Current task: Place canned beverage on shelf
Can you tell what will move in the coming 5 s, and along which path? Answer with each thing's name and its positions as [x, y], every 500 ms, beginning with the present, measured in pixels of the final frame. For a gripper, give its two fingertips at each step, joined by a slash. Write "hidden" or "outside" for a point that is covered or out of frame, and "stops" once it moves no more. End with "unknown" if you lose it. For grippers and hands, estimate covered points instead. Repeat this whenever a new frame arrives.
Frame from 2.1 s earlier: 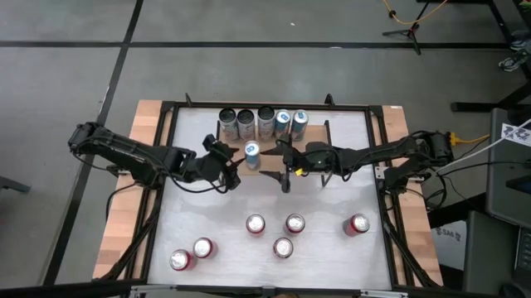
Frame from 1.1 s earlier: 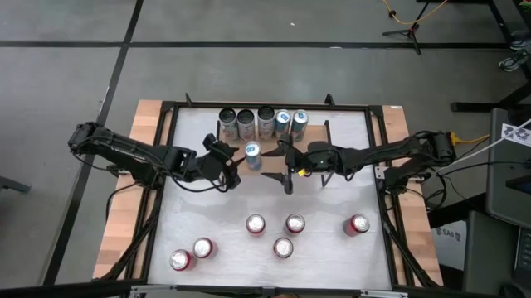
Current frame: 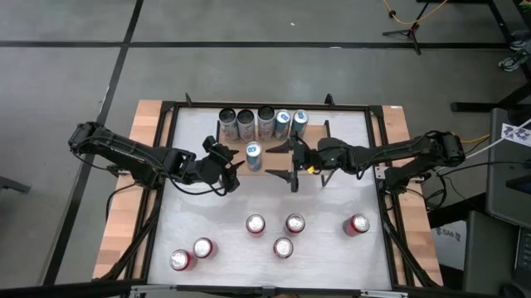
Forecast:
slim blue and silver can: [254, 156] [254, 157] [254, 157] [253, 158] [253, 158] [253, 159] [258, 158] [294, 149] [317, 143] [321, 133] [319, 129]
robot's right gripper: [265, 169]/[266, 152] [258, 158]/[260, 140] [248, 160]/[251, 142] [247, 157]/[250, 139] [247, 159]/[250, 141] [248, 161]/[250, 145] [253, 159]/[254, 145] [291, 148]/[292, 134] [324, 140]/[327, 126] [317, 130]/[321, 118] [316, 125]/[319, 114]

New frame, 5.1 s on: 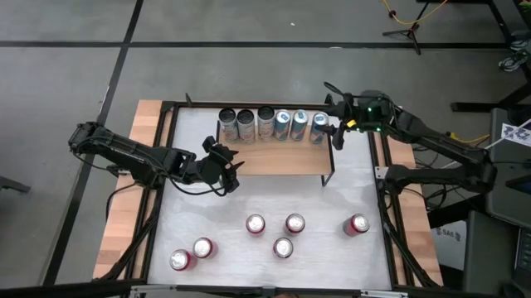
robot's left gripper: [239, 153]/[244, 162] [239, 153]/[244, 162] [239, 153]/[244, 162] [239, 153]/[244, 162] [239, 153]/[244, 162] [242, 158]/[246, 167] [245, 180]/[247, 190] [247, 180]/[249, 195] [256, 188]/[256, 210] [266, 208]/[259, 232] [261, 212]/[252, 234]
robot's right gripper: [316, 125]/[319, 114] [312, 125]/[315, 114] [312, 128]/[316, 114] [312, 127]/[316, 113] [317, 115]/[322, 100] [320, 119]/[322, 103] [317, 148]/[314, 130] [317, 161]/[313, 142] stops

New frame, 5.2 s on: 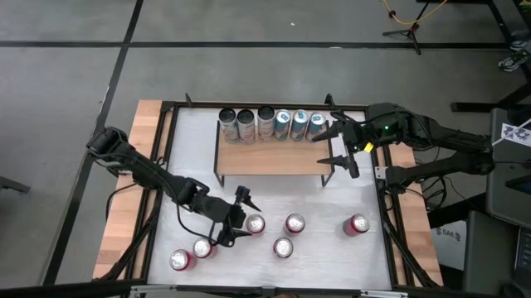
red soda can: [256, 225] [256, 225] [256, 225] [256, 225] [257, 220] [260, 214] [264, 208] [252, 186] [227, 158] [227, 154] [228, 154]
robot's left gripper: [261, 211]/[252, 233] [261, 215]/[253, 235] [260, 215]/[254, 236] [260, 214]/[254, 236] [259, 215]/[256, 232] [258, 201]/[262, 217] [261, 200]/[266, 216] [252, 172]/[260, 189] [217, 142]/[230, 156] [220, 143]/[234, 154] [221, 143]/[234, 154]
robot's right gripper: [316, 161]/[313, 142] [316, 161]/[313, 142] [316, 161]/[313, 142] [311, 163]/[307, 144] [309, 163]/[306, 144] [309, 163]/[306, 144] [309, 163]/[306, 145] [307, 164]/[304, 146] [298, 168]/[295, 150] [294, 164]/[291, 146] [294, 164]/[291, 146]

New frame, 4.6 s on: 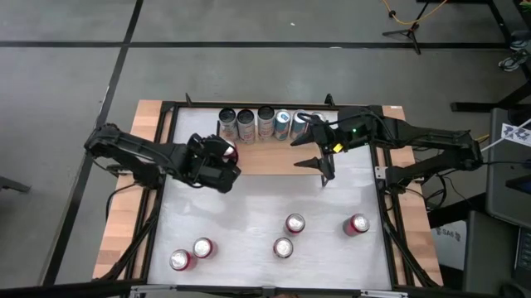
robot's left gripper: [221, 144]/[234, 155] [221, 143]/[234, 154] [220, 143]/[234, 155] [220, 143]/[234, 155] [218, 142]/[235, 157] [219, 141]/[236, 156] [215, 138]/[233, 153] [207, 140]/[220, 160] [214, 176]/[222, 202] [224, 191]/[232, 216] [226, 192]/[233, 218]
robot's right gripper: [294, 164]/[291, 146] [294, 164]/[291, 146] [294, 164]/[291, 146] [294, 164]/[291, 146] [294, 164]/[291, 146] [294, 164]/[291, 146] [294, 164]/[291, 146] [296, 175]/[292, 156] [312, 217]/[305, 198] [340, 232]/[338, 214] [351, 230]/[353, 212]

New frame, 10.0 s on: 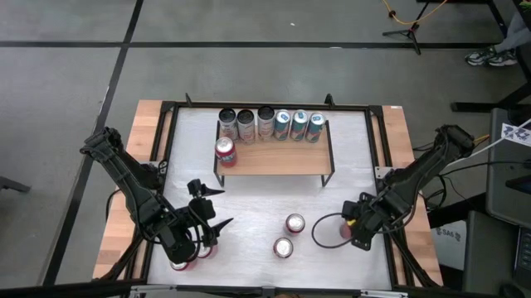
red soda can: [353, 228] [336, 212] [328, 191] [326, 166] [324, 153] stops
robot's right gripper: [351, 235]/[354, 220] [338, 226]/[340, 210] [324, 189]/[323, 171] [326, 165]/[327, 147] [326, 161]/[325, 144] [327, 165]/[326, 148] [327, 165]/[326, 148] [326, 163]/[325, 146] stops

